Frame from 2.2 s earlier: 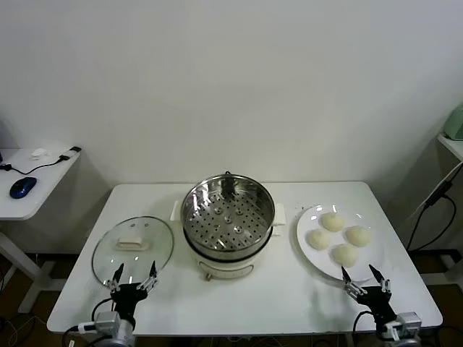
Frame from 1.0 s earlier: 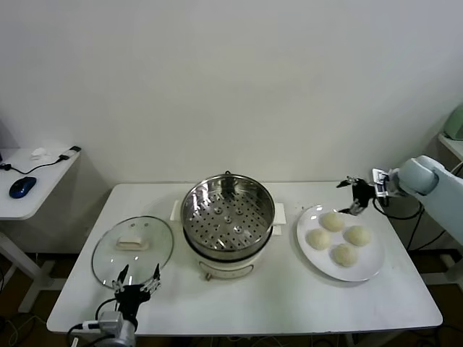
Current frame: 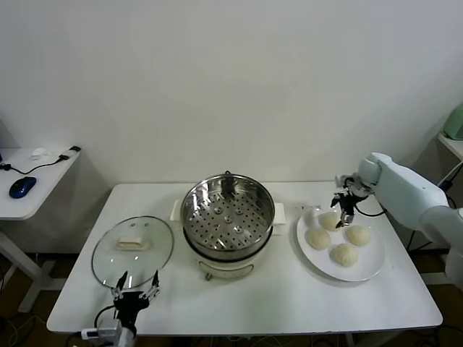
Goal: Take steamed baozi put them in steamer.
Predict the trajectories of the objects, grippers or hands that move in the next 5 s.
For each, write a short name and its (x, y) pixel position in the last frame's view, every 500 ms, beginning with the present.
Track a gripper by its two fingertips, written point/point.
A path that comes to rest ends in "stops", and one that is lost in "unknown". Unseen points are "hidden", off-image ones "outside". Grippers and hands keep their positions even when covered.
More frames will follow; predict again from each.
white steamed baozi: (332, 221) (327, 203) (322, 186) (257, 175) (238, 194) (234, 198) (232, 199) stops
white steamed baozi: (318, 239) (318, 239) (318, 239) (318, 239) (318, 239) (318, 239) (318, 239) (318, 239) (318, 239) (318, 239) (315, 219)
robot's right gripper: (334, 209)/(338, 230) (333, 213)/(336, 230) (314, 172)/(320, 190) (239, 179)/(258, 192) (227, 195)/(247, 201) (218, 195)/(242, 203) (251, 170)/(274, 185) (323, 200)/(335, 224) (322, 224)/(327, 247) (319, 230)/(321, 247) (318, 210)/(322, 227)

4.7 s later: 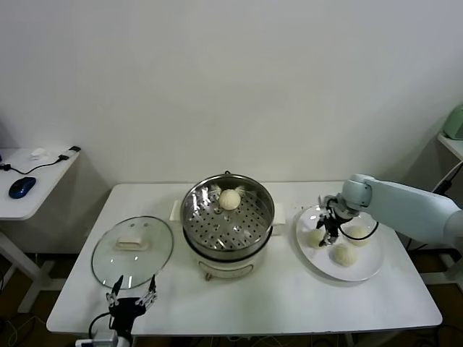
white steamed baozi: (317, 238) (313, 206) (234, 184) (216, 204) (205, 216) stops
white steamed baozi: (345, 254) (345, 254) (345, 254) (345, 254) (345, 254) (345, 254) (345, 254) (345, 254) (344, 252) (316, 188) (256, 210)
robot's left gripper: (122, 274)/(153, 272) (126, 273)/(157, 273) (128, 268)/(159, 268) (129, 267)/(159, 268) (129, 268)/(159, 268) (129, 267)/(160, 268) (130, 270)/(161, 269) (128, 273)/(159, 273) (129, 273)/(160, 273) (132, 271)/(163, 272) (128, 273)/(160, 274)
robot's right gripper: (318, 230)/(321, 247) (304, 183)/(307, 200) (229, 184)/(230, 203) (210, 204)/(211, 222) (210, 198)/(212, 223) (294, 185)/(302, 209) (345, 228)/(354, 253) (342, 242)/(349, 266) (340, 240)/(347, 260) (292, 175)/(306, 194) (227, 208)/(251, 217)

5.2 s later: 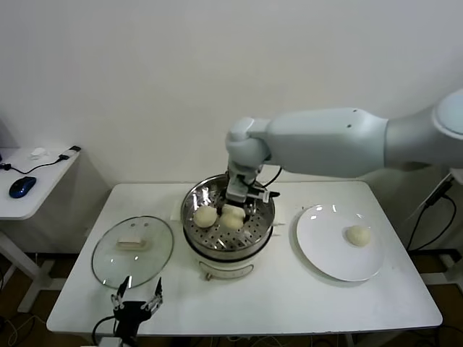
white steamed baozi: (231, 219) (226, 236) stops
white steamed baozi: (357, 236) (357, 236) (357, 236) (357, 236) (357, 236) (357, 236) (352, 224) (325, 196) (262, 188) (250, 213) (247, 215)
robot's right gripper: (220, 223)/(244, 229) (214, 237)/(239, 242) (237, 209)/(266, 218) (331, 184)/(349, 206) (356, 209)/(366, 231) (357, 223)/(365, 245) (357, 223)/(363, 242) (316, 174)/(322, 194) (256, 184)/(260, 206) (251, 205)/(254, 226) (245, 205)/(248, 229)

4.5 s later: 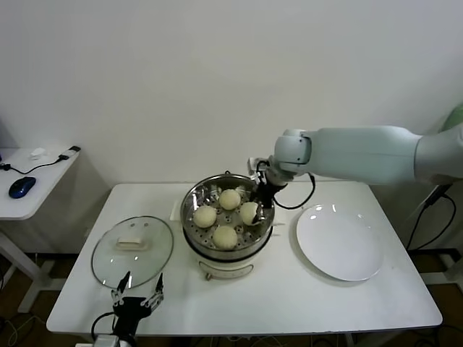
glass lid with white handle: (132, 252) (132, 252) (132, 252) (132, 252) (132, 252) (132, 252) (132, 252) (132, 252) (131, 252) (126, 251) (109, 234)
robot's left gripper: (129, 270)/(160, 271) (128, 271)/(160, 272) (129, 264)/(161, 264) (125, 251)/(157, 252) (120, 246)/(152, 248) (103, 239)/(131, 249) (114, 238)/(126, 252) (120, 228)/(127, 242) (123, 229)/(127, 238) (125, 232)/(125, 233) (94, 216)/(95, 217)
robot's right gripper: (251, 205)/(254, 225) (245, 206)/(248, 230) (250, 155)/(245, 179) (302, 141)/(283, 158) (347, 199)/(323, 206) (361, 243)/(335, 245) (361, 257)/(335, 258) (363, 261)/(336, 262) (360, 260)/(333, 262) (360, 259)/(333, 261) (358, 257)/(331, 258)

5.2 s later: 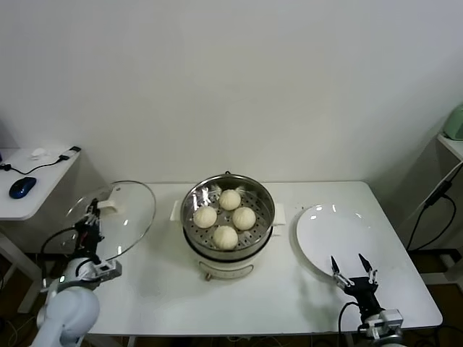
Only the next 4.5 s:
glass lid with white handle: (109, 220) (165, 205) (208, 206) (233, 208) (229, 211) stops
robot's left gripper: (96, 197)/(98, 199) (157, 178)/(158, 180) (212, 178)/(213, 180) (229, 183)/(229, 185) (225, 185)/(225, 187) (221, 186)/(221, 188) (220, 186)/(221, 190) (221, 181)/(225, 198) (167, 182)/(189, 200) (119, 213)/(152, 220)

